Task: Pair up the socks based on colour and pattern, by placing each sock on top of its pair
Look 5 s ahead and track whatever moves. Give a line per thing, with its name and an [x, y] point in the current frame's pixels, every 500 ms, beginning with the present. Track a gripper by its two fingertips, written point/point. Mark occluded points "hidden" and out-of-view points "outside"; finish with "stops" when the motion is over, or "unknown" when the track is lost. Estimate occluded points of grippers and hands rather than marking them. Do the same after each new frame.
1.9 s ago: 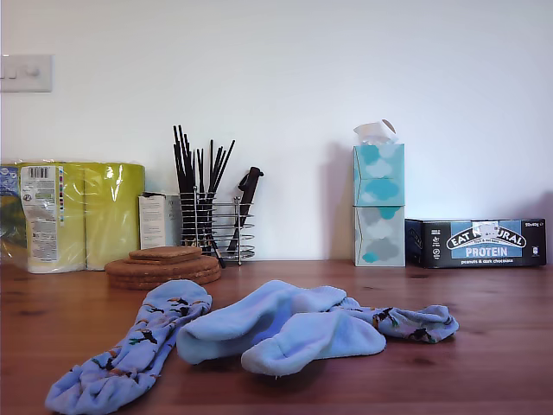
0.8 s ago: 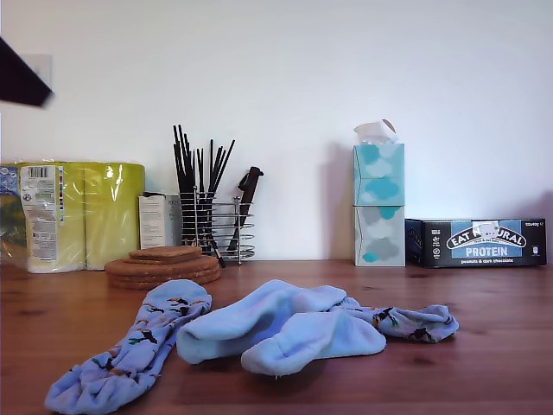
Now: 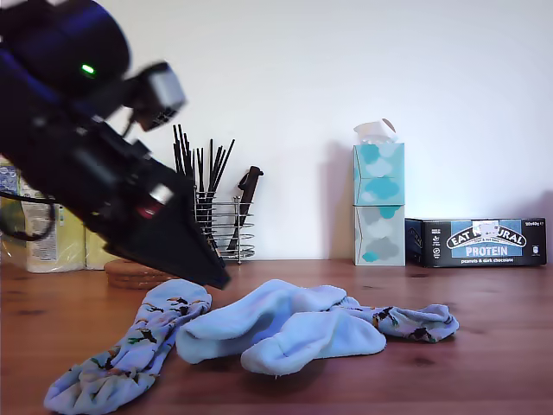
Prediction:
plain light blue sock: [255, 318] [255, 318] [257, 314] [196, 259] [115, 235] [39, 313] [46, 328] [48, 333] stops
blue toucan-patterned sock: [353, 313] [353, 313] [353, 313] [353, 313] [353, 313] [353, 313] [353, 313] [353, 313] [353, 313] [350, 313] [312, 291]
left gripper: [222, 287]/[229, 278] [265, 299]/[270, 291] [271, 306]/[276, 299] [210, 240]/[215, 234] [123, 208]/[129, 204] [42, 281]/[50, 277] [124, 215]/[135, 211] [248, 265]/[254, 258] [297, 292]/[303, 285] [301, 310]/[307, 305] [278, 260]/[284, 256]
right gripper: outside [512, 151]/[500, 141] [470, 189]/[459, 180] [447, 209]/[432, 201] [427, 237]/[413, 228] [423, 257]/[415, 248] [423, 249]/[414, 242] [444, 203]/[425, 193] [526, 56]/[511, 41] outside outside

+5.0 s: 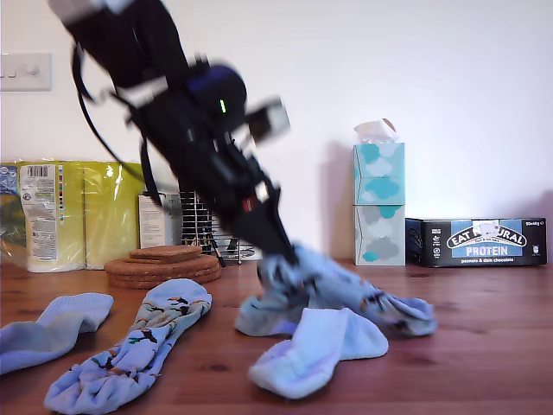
plain light blue sock: [48, 333] [48, 333] [48, 333] [48, 333] [48, 333] [48, 333] [48, 333] [48, 333] [48, 333] [45, 332] [143, 183]
blue toucan-patterned sock: [327, 294] [183, 263] [59, 257] [15, 252] [85, 240] [170, 292] [187, 306] [190, 308] stops
left gripper: [291, 264]/[297, 259] [158, 225]/[165, 221] [78, 202]/[86, 198] outside [70, 193]/[81, 190] [160, 250]/[181, 248] [66, 220]/[105, 218] outside [0, 356]/[14, 355] [0, 361]/[2, 359] [131, 159]/[138, 156]
right gripper: outside outside outside [551, 104]/[541, 96] [550, 103]/[537, 94] [549, 103]/[536, 93] [538, 97]/[523, 86] [534, 95]/[519, 83] [532, 94]/[516, 81] [529, 91]/[512, 78] [535, 95]/[520, 83]

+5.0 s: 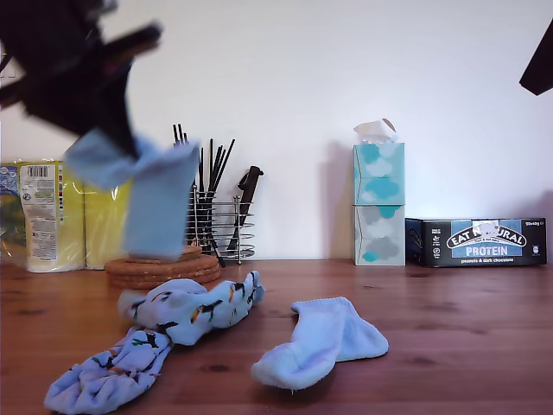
plain light blue sock: [143, 183] [257, 156] [309, 261] [322, 283] [334, 306] [339, 315] stops
plain light blue sock: [321, 344] [321, 344] [321, 344] [320, 351] [319, 359] stops
left gripper: [131, 159]/[138, 156] [245, 131]/[252, 126] [308, 253]/[314, 250] [304, 263]/[329, 251] [301, 273]/[344, 253] [246, 238]/[282, 225] [136, 248]/[171, 240] [106, 280]/[147, 269] [118, 309]/[158, 294] [102, 314]/[144, 302] [106, 313]/[151, 299]
right gripper: [535, 95]/[520, 83] [545, 100]/[530, 88] [551, 95]/[543, 86] [551, 96]/[543, 86] [551, 97]/[544, 87] [551, 97]/[544, 87] [546, 93]/[533, 82] [531, 83]/[516, 71] [520, 76]/[505, 63] [519, 75]/[505, 62] [517, 73]/[502, 60]

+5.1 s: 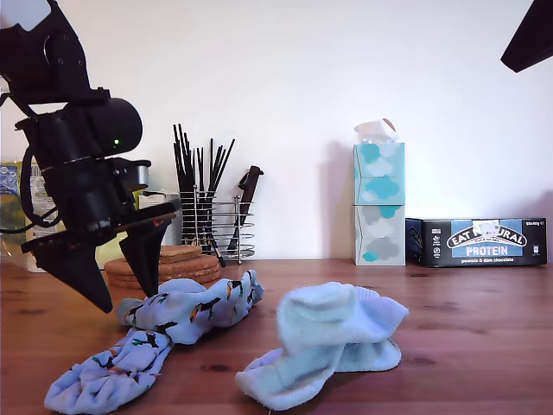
blue toucan-patterned sock: [191, 310] [193, 309] [203, 298] [192, 213] [138, 196] [75, 201] [94, 265] [133, 305] [143, 328] [134, 333] [132, 334]
blue toucan-patterned sock: [135, 350] [135, 350] [142, 349] [143, 348] [143, 348] [143, 348] [143, 348] [151, 347] stops
left gripper: [108, 312]/[153, 298] [124, 318]/[148, 307] [155, 255]/[166, 252] [161, 103]/[168, 100] outside outside [150, 129]/[159, 127] [179, 185]/[186, 182] [188, 240]/[199, 237] [174, 243]/[195, 239] [169, 163]/[176, 158]
right gripper: [516, 73]/[501, 60] [516, 73]/[501, 60] [516, 73]/[501, 60] [458, 89]/[445, 78] [437, 98]/[424, 88] [428, 105]/[416, 95] [424, 108]/[412, 98] [424, 109]/[412, 98] [426, 110]/[413, 99] [425, 108]/[413, 98] [421, 90]/[411, 81]

